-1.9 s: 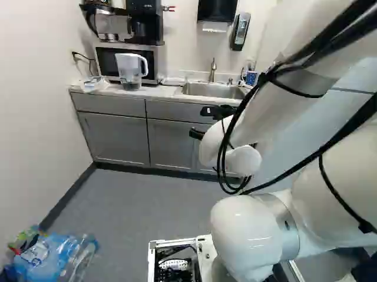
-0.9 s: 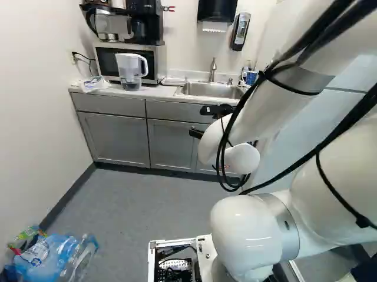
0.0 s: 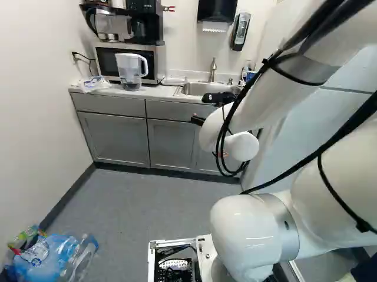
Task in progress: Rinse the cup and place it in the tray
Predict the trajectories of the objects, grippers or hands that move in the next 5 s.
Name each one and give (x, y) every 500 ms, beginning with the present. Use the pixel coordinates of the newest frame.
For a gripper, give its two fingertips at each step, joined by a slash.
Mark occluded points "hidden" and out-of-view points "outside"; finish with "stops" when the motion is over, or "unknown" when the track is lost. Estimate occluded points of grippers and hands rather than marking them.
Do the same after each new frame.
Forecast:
robot gripper: (194, 116)/(227, 118) (196, 107)/(229, 110) (196, 100)/(229, 102) (196, 93)/(229, 95) (197, 85)/(230, 88) (197, 79)/(230, 81) (198, 73)/(231, 75) (198, 68)/(231, 70) (198, 62)/(231, 64) (199, 57)/(232, 59) (199, 53)/(232, 55)

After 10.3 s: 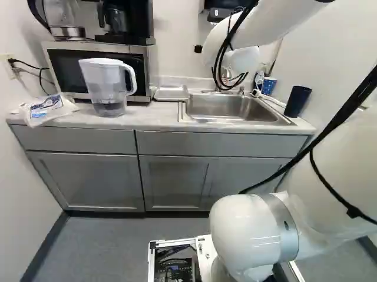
metal faucet handle: hidden hidden (203, 66) (195, 65) (188, 65) stops
robot gripper: (199, 49)/(232, 51) (199, 49)/(232, 51) (199, 49)/(232, 51) (199, 49)/(232, 51) (199, 49)/(232, 51) (199, 49)/(232, 51) (198, 50)/(229, 52) (195, 52)/(224, 53) (192, 58)/(219, 59) (190, 63)/(215, 63) (188, 66)/(213, 66)

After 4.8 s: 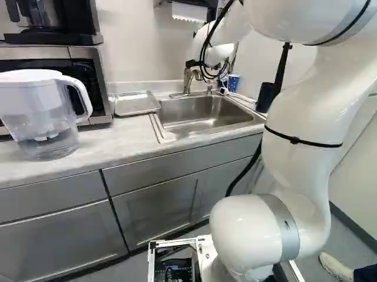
robot gripper: (188, 66)/(213, 66) (188, 65)/(212, 65) (188, 65)/(212, 65) (189, 62)/(212, 62) (189, 59)/(212, 59) (189, 58)/(212, 59) (190, 58)/(214, 59) (191, 59)/(217, 60) (193, 60)/(220, 60) (192, 63)/(221, 64) (191, 72)/(220, 72)

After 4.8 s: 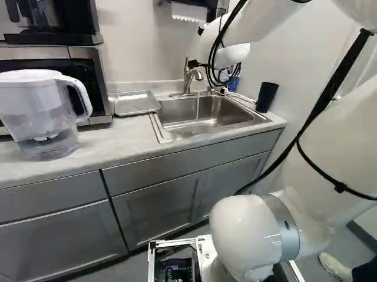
robot gripper: (191, 66)/(220, 67) (190, 80)/(220, 80) (192, 94)/(220, 94) (193, 105)/(220, 105) (193, 105)/(220, 106) (192, 103)/(219, 104) (190, 99)/(217, 102) (188, 94)/(214, 99) (187, 88)/(211, 94) (188, 81)/(211, 89) (190, 78)/(214, 85)

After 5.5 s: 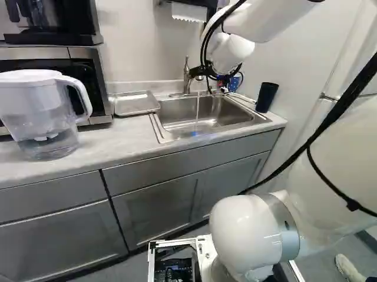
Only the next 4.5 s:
robot gripper: (192, 75)/(217, 81) (196, 72)/(222, 78) (201, 68)/(229, 74) (210, 68)/(237, 72) (218, 71)/(244, 76) (226, 74)/(252, 80) (234, 78)/(259, 87) (238, 79)/(262, 88) (241, 81)/(264, 91) (242, 86)/(265, 97)

